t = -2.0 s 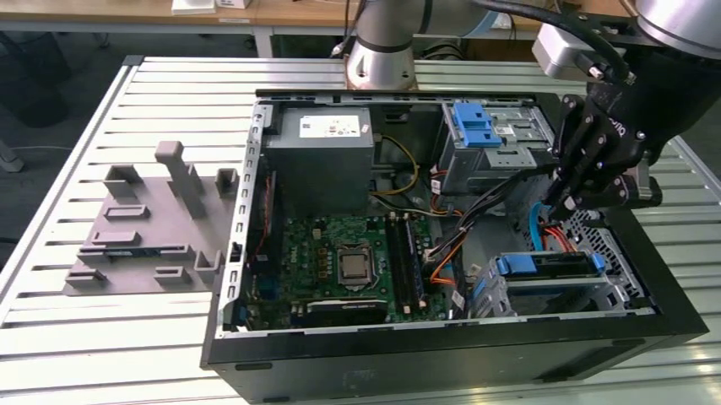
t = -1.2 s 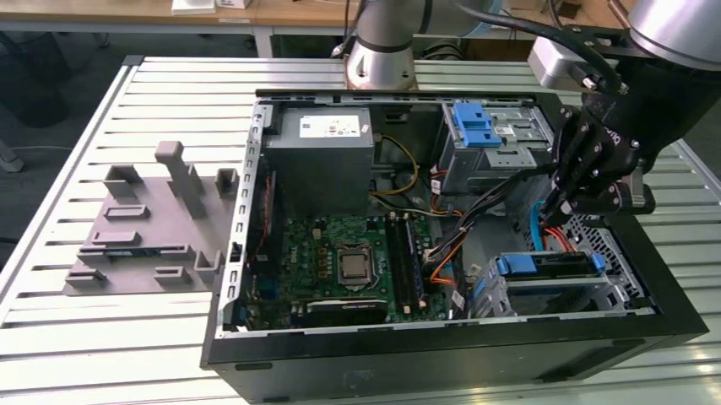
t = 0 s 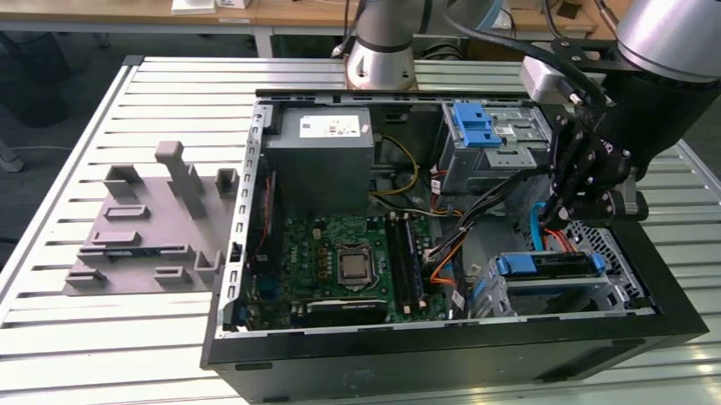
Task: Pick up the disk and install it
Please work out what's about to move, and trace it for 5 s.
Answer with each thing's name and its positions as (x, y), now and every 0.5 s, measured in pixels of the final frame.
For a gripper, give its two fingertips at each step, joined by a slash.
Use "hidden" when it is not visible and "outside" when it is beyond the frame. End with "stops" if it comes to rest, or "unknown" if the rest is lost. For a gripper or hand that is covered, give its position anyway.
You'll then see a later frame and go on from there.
gripper: (551, 219)/(553, 224) (552, 228)/(554, 233) (553, 229)/(555, 234) (554, 230)/(556, 235) (555, 236)/(557, 241) (555, 241)/(557, 246) (555, 244)/(557, 249) (555, 247)/(557, 253) stops

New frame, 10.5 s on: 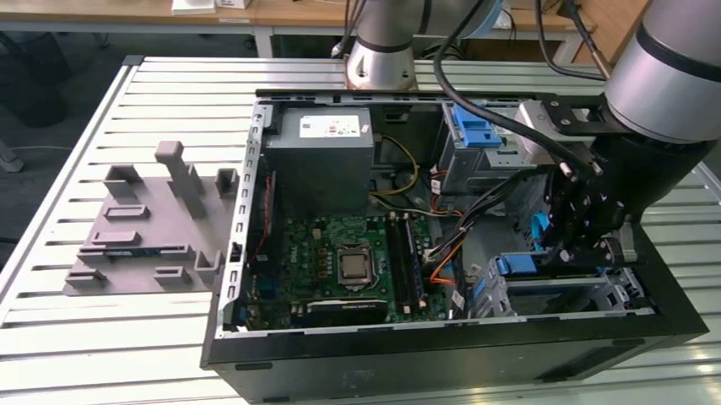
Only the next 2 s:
gripper: (550, 244)/(557, 262) (551, 242)/(558, 260) (554, 238)/(562, 256) (556, 239)/(562, 253) (559, 245)/(560, 246)

